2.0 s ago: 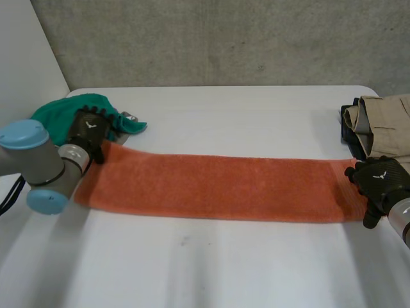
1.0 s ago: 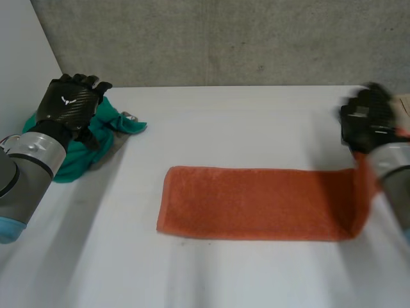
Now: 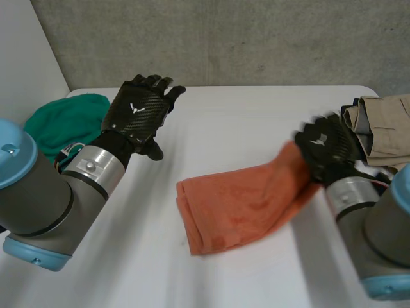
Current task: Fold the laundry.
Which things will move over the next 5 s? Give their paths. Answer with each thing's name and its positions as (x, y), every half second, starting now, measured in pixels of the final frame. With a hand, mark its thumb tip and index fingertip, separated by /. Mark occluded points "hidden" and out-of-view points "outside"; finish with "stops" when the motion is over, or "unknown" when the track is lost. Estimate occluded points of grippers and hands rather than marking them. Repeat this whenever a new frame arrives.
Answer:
orange towel: (243, 202) (236, 207) (229, 211) (226, 212) (223, 211) (247, 175) (313, 92) (350, 72) (368, 94) (386, 116) (389, 121)
green towel: (74, 136) (74, 136) (74, 136) (74, 136) (74, 136) (74, 136) hidden hidden hidden (74, 136) (119, 156)
left robot hand: (159, 157)/(184, 89) (181, 196)/(193, 133) (203, 235)/(202, 177) (205, 208)/(231, 138) (238, 189)/(290, 112) (241, 181)/(297, 102) (240, 151)/(299, 63) (208, 116)/(253, 37) (156, 80)/(174, 20) (104, 43)/(96, 3) (130, 95)/(127, 52)
right robot hand: (314, 176)/(297, 140) (289, 199)/(271, 157) (264, 221)/(245, 174) (262, 234)/(233, 180) (247, 253)/(214, 197) (268, 202)/(243, 154) (333, 104)/(321, 67) (355, 61)/(350, 25) (348, 55)/(347, 14) (341, 50)/(343, 2) (338, 87)/(336, 35)

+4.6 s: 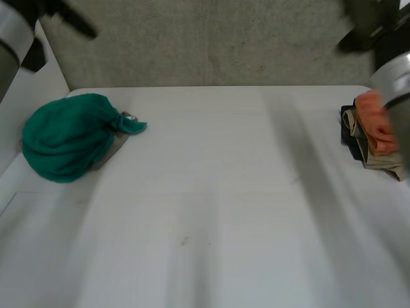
green towel: (74, 136) (131, 160) (188, 185) (222, 200) (221, 202) (227, 210) (243, 227) (247, 233) (252, 213) (264, 159) (267, 108)
left robot hand: (94, 35)/(80, 0) (139, 110)/(139, 65) (184, 185)/(198, 130) (187, 224)/(208, 167) (128, 209)/(144, 161) (113, 209)/(128, 159) (111, 199)/(125, 144) (118, 201)/(135, 146) (136, 204)/(153, 154) (167, 201)/(178, 168) (147, 135)/(154, 112)
right robot hand: (340, 49)/(343, 0) (338, 97)/(334, 43) (337, 145)/(326, 87) (325, 186)/(305, 127) (298, 218)/(267, 161) (268, 244)/(235, 189) (317, 282)/(279, 237) (286, 239)/(256, 208) (268, 169)/(244, 145) (299, 92)/(276, 62) (326, 57)/(310, 26)

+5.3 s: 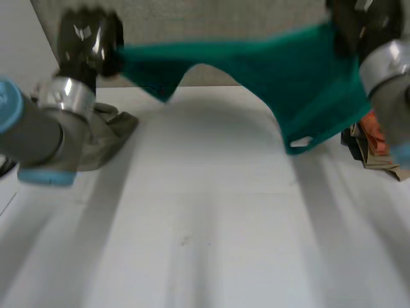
green towel: (266, 79) (241, 132) (229, 164) (231, 158) (227, 167) (212, 90) (211, 111) (217, 185) (214, 192) (210, 180) (208, 176)
left robot hand: (115, 69)/(120, 51) (109, 148)/(119, 122) (102, 185)/(115, 152) (99, 169)/(108, 137) (86, 169)/(94, 142) (53, 43)/(55, 37) (86, 112)/(87, 98) (73, 226)/(90, 195) (80, 214)/(99, 172) (98, 172)/(111, 121) (111, 169)/(124, 113)
right robot hand: (341, 53)/(332, 22) (327, 146)/(311, 103) (324, 209)/(314, 157) (341, 202)/(336, 168) (373, 178)/(355, 154) (384, 44)/(372, 36) (342, 105)/(332, 86) (373, 221)/(345, 192) (362, 216)/(336, 181) (336, 181)/(318, 141) (331, 188)/(319, 161)

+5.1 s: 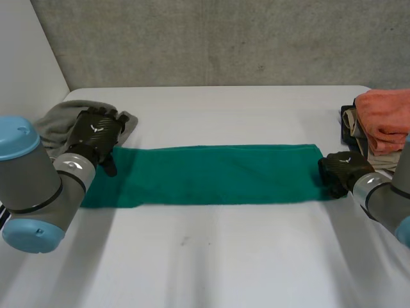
green towel: (208, 176) (263, 187) (210, 189) (213, 191) (200, 194) (195, 196) (195, 196) (195, 196) (203, 180) (275, 126) (385, 79)
left robot hand: (113, 173)/(126, 117) (109, 171)/(124, 111) (115, 168)/(131, 106) (167, 173)/(189, 111) (155, 167)/(173, 100) (158, 161)/(176, 92) (172, 155)/(192, 84) (204, 171)/(247, 98) (209, 167)/(259, 92) (204, 149)/(252, 66) (209, 150)/(260, 68)
right robot hand: (333, 194)/(321, 173) (392, 157)/(379, 133) (154, 215)/(142, 198) (286, 212)/(269, 183) (239, 198)/(210, 146) (224, 200)/(190, 142) (229, 214)/(196, 159) (215, 233)/(183, 183) (217, 177)/(197, 144) (283, 103)/(268, 74) (409, 55)/(407, 29)

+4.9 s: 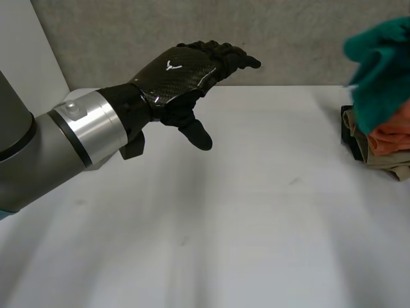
green towel: (384, 71) (389, 110) stops
grey towel: (78, 134) (78, 134) (78, 134) (78, 134) (78, 134) (79, 134) (80, 131) (128, 97) (196, 169) (205, 184) (199, 178)
left robot hand: (208, 147)/(259, 65) (214, 161)/(266, 81) (172, 55)/(209, 23) (60, 76)/(55, 23) (79, 123)/(83, 98) (84, 75)/(83, 42) (90, 130)/(96, 104) (143, 73)/(146, 48) (202, 161)/(215, 104) (179, 180)/(193, 128) (135, 170)/(147, 134)
right robot hand: (409, 55)/(407, 29) outside outside (283, 130)/(253, 65) (284, 210)/(257, 156) (285, 210)/(259, 156) (286, 213)/(260, 160) (295, 207)/(271, 153) (324, 189)/(307, 133) (312, 197)/(295, 146) (287, 212)/(268, 169)

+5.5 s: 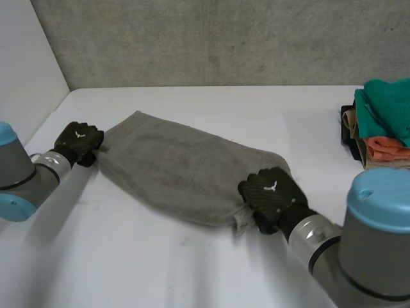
grey towel: (192, 172) (195, 167) (206, 56) (211, 120) (215, 166) (215, 166) (218, 164) (219, 164) (220, 164) (222, 167) (225, 169)
left robot hand: (92, 160)/(102, 140) (86, 138)/(91, 116) (73, 34)/(77, 22) (96, 122)/(99, 104) (102, 167)/(110, 123) (99, 216)/(112, 172) (100, 197)/(113, 157) (103, 189)/(118, 155) (109, 179)/(123, 145) (119, 164)/(130, 124) (128, 149)/(137, 103)
right robot hand: (263, 228)/(242, 191) (329, 170)/(302, 142) (358, 32)/(345, 27) (332, 124)/(313, 108) (334, 182)/(311, 132) (329, 223)/(316, 182) (332, 194)/(324, 176) (332, 192)/(323, 173) (330, 182)/(321, 161) (326, 158)/(317, 135) (321, 134)/(313, 108)

